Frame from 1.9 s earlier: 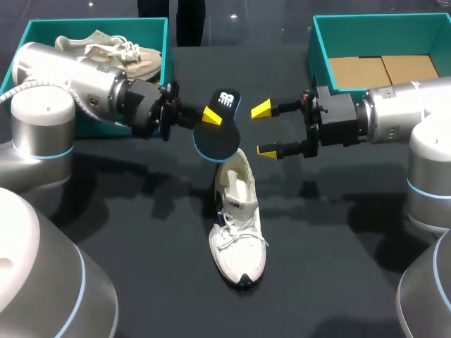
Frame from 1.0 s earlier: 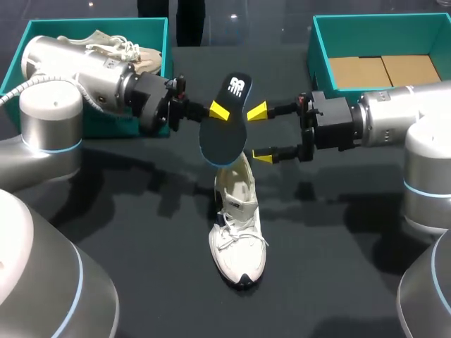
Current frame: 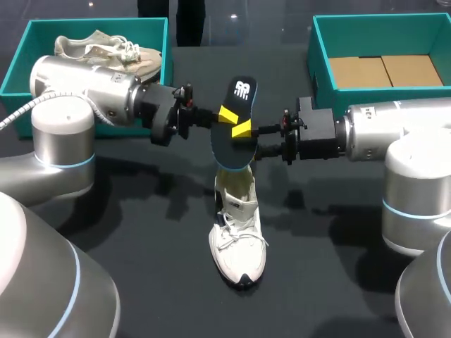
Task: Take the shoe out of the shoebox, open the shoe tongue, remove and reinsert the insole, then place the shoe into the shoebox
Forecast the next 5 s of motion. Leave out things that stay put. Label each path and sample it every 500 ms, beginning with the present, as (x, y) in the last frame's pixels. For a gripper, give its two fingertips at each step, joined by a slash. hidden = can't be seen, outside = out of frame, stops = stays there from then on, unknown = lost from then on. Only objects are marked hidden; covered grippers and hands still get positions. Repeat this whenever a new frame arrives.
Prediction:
black insole: (235, 125) (238, 128) (239, 129) (239, 128) (242, 125) (246, 114) (250, 116) (253, 120) (255, 123) (253, 124) (249, 121)
robot's left gripper: (236, 123)/(236, 124) (239, 125)/(239, 127) (241, 125)/(240, 127) (238, 122)/(237, 128) (211, 106)/(204, 138) (191, 96)/(183, 136) (183, 97)/(176, 140) (186, 102)/(180, 145) (190, 99)/(184, 139) (195, 107)/(185, 141) (197, 120)/(190, 151)
robot's right gripper: (232, 134)/(234, 149) (229, 136)/(230, 146) (230, 137)/(231, 142) (231, 137)/(231, 139) (235, 135)/(235, 136) (239, 125)/(239, 126) (237, 121)/(237, 122) (246, 132)/(246, 133) (247, 137)/(247, 138) (246, 137)/(246, 138) (242, 136)/(242, 137)

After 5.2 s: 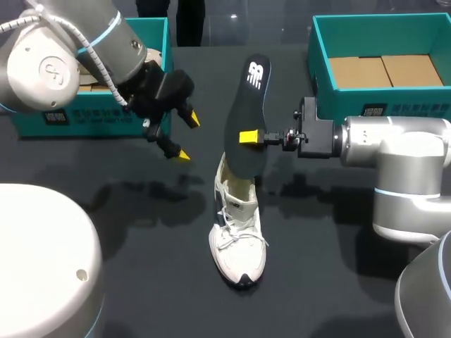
black insole: (247, 120) (242, 115) (239, 112) (237, 113) (233, 113) (235, 114) (235, 114) (235, 112) (237, 114) (236, 120) (235, 127)
robot's left gripper: (194, 129)/(186, 159) (196, 139)/(187, 169) (194, 152)/(185, 183) (201, 159)/(194, 190) (207, 159)/(201, 190) (212, 161)/(209, 192) stops
robot's right gripper: (239, 138)/(240, 139) (235, 136)/(235, 137) (231, 133)/(231, 133) (229, 137)/(229, 137) (226, 137)/(226, 137) (227, 139)/(227, 138) (228, 139)/(228, 138) (227, 139)/(227, 138) (230, 140)/(230, 139) (226, 145)/(226, 144) (227, 151)/(227, 150)

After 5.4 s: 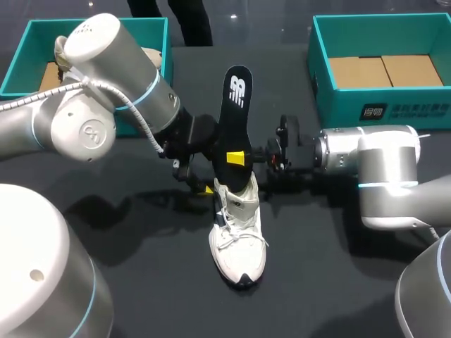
black insole: (234, 132) (234, 143) (235, 149) (233, 149) (232, 147) (232, 146) (233, 150) (233, 159) (233, 164) (234, 164) (236, 167)
robot's right gripper: (227, 158)/(226, 157) (227, 170)/(227, 169) (227, 177)/(227, 176) (225, 178)/(225, 175) (224, 174)/(224, 169) (224, 164)/(224, 159) (224, 162)/(224, 161) (228, 179)/(228, 178) (225, 180)/(225, 177) (223, 170)/(223, 167) (227, 173)/(226, 172)

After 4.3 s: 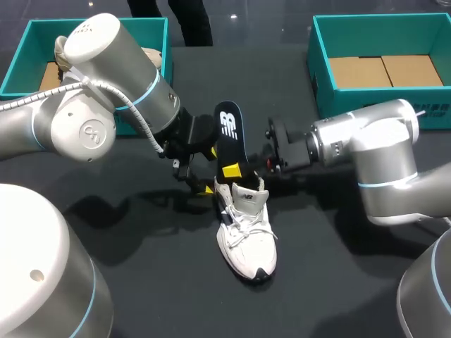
black insole: (233, 163) (236, 164) (236, 172) (237, 178) (240, 179) (241, 192) (240, 192) (241, 197) (242, 202) (242, 203) (244, 211)
robot's right gripper: (223, 174)/(223, 171) (225, 167)/(225, 167) (226, 182)/(226, 181) (224, 176)/(223, 172) (229, 164)/(229, 163) (230, 177)/(230, 177) (227, 171)/(227, 167) (231, 165)/(231, 164) (230, 174)/(230, 174) (228, 161)/(229, 160) (231, 176)/(231, 176)

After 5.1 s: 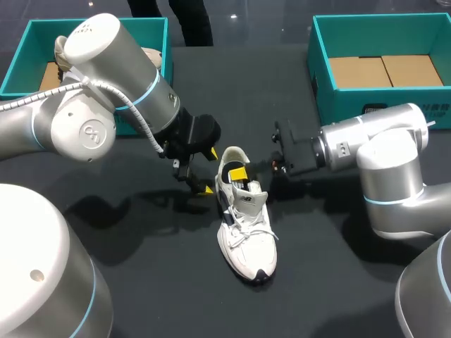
robot's left gripper: (213, 162)/(209, 193) (213, 162)/(209, 193) (213, 162)/(209, 193) (212, 162)/(208, 192) (205, 160)/(198, 191) (190, 151)/(178, 181) (168, 137)/(153, 165) (150, 132)/(130, 160) (140, 126)/(117, 152) (123, 112)/(97, 138) (119, 110)/(93, 136)
robot's right gripper: (230, 177)/(230, 176) (225, 166)/(227, 162) (227, 173)/(227, 172) (225, 171)/(227, 166) (232, 160)/(236, 154) (258, 147)/(262, 143) (279, 133)/(284, 132) (280, 130)/(280, 130) (273, 132)/(273, 132) (247, 151)/(248, 151) (247, 157)/(247, 157)

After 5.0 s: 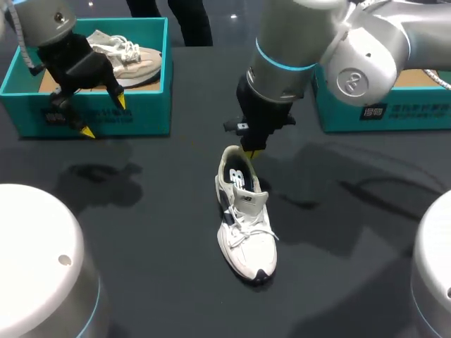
robot's right gripper: (247, 157)/(247, 157) (242, 165)/(243, 164) (245, 172)/(245, 172) (241, 173)/(241, 173) (242, 179)/(242, 179) (241, 183)/(241, 183) (237, 181)/(237, 181) (238, 188)/(238, 188) (242, 192)/(242, 192) (240, 188)/(240, 188) (245, 186)/(245, 186)

